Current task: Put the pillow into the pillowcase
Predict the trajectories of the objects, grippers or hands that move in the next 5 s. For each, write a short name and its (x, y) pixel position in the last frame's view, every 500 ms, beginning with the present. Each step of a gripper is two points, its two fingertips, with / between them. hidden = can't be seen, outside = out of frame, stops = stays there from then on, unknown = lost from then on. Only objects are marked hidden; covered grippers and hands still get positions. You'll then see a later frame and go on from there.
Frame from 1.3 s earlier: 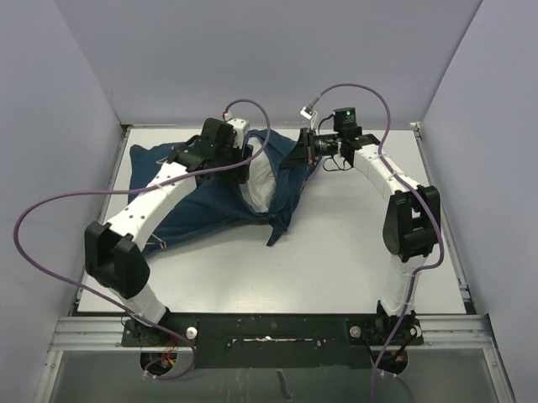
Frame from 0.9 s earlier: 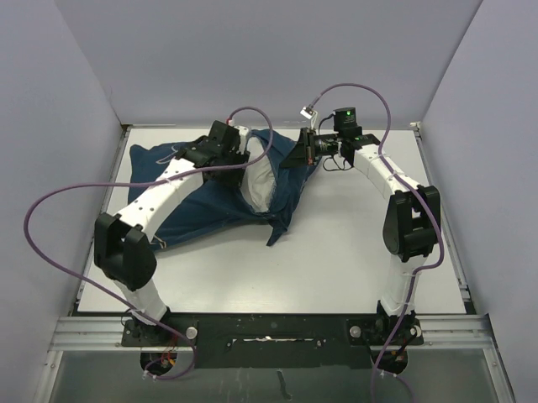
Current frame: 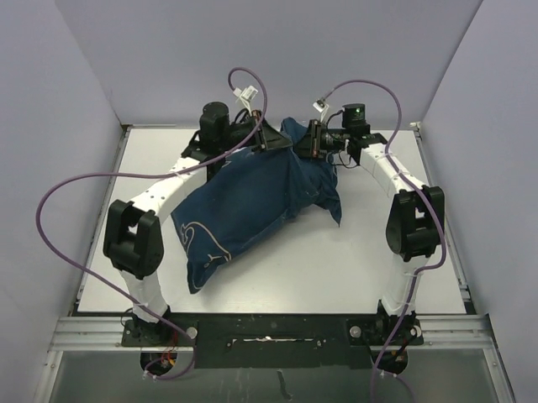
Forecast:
dark blue pillowcase: (250, 199) (244, 206) (244, 207) (246, 206) (248, 206) (234, 207) (200, 209) (198, 205) (197, 199) (195, 193) (214, 188)
white pillow: hidden (241, 205) (241, 205) hidden hidden hidden (200, 208) (198, 203) (197, 197) (196, 191) (214, 186)
robot's left gripper: (292, 141)/(292, 141) (268, 156)/(286, 157) (312, 166)/(314, 168) (303, 183)/(305, 183) (302, 185)/(303, 185) (299, 182)/(303, 181) (253, 177)/(267, 181) (259, 209)/(275, 233) (232, 219)/(236, 225) (225, 193)/(226, 194) (226, 198)/(227, 199)
robot's right gripper: (287, 154)/(288, 154) (333, 150)/(343, 143) (328, 186)/(334, 179) (319, 188)/(326, 181) (316, 173)/(316, 173) (281, 199)/(282, 198) (338, 179)/(346, 161) (298, 196)/(306, 184) (294, 179)/(295, 179) (317, 157)/(326, 140) (295, 163)/(295, 162)

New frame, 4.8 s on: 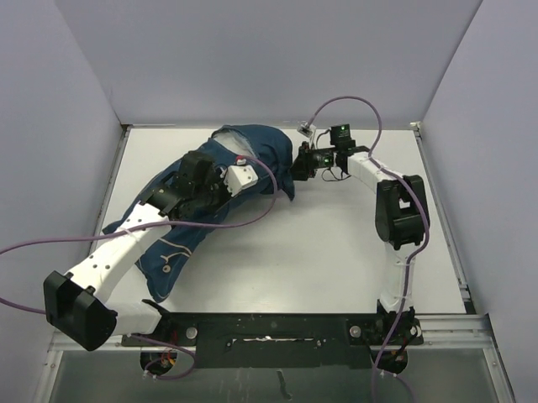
dark blue pillowcase: (198, 197) (243, 170) (270, 186) (250, 213) (230, 211) (225, 210) stops
white pillow: (199, 194) (242, 170) hidden hidden hidden hidden hidden hidden hidden hidden hidden
robot's left gripper: (230, 198)/(230, 199) (222, 177)/(222, 178) (224, 149)/(224, 150) (239, 115)/(259, 120) (156, 80)/(179, 75) (153, 77)/(178, 76) (155, 80)/(178, 79) (154, 88)/(174, 83) (146, 94)/(173, 91) (147, 99)/(174, 97) (150, 106)/(180, 106)
robot's right gripper: (284, 177)/(286, 174) (347, 126)/(347, 125) (357, 153)/(357, 150) (378, 147)/(401, 137) (420, 107)/(460, 101) (419, 108)/(456, 107) (422, 108)/(460, 107) (419, 110)/(457, 105) stops

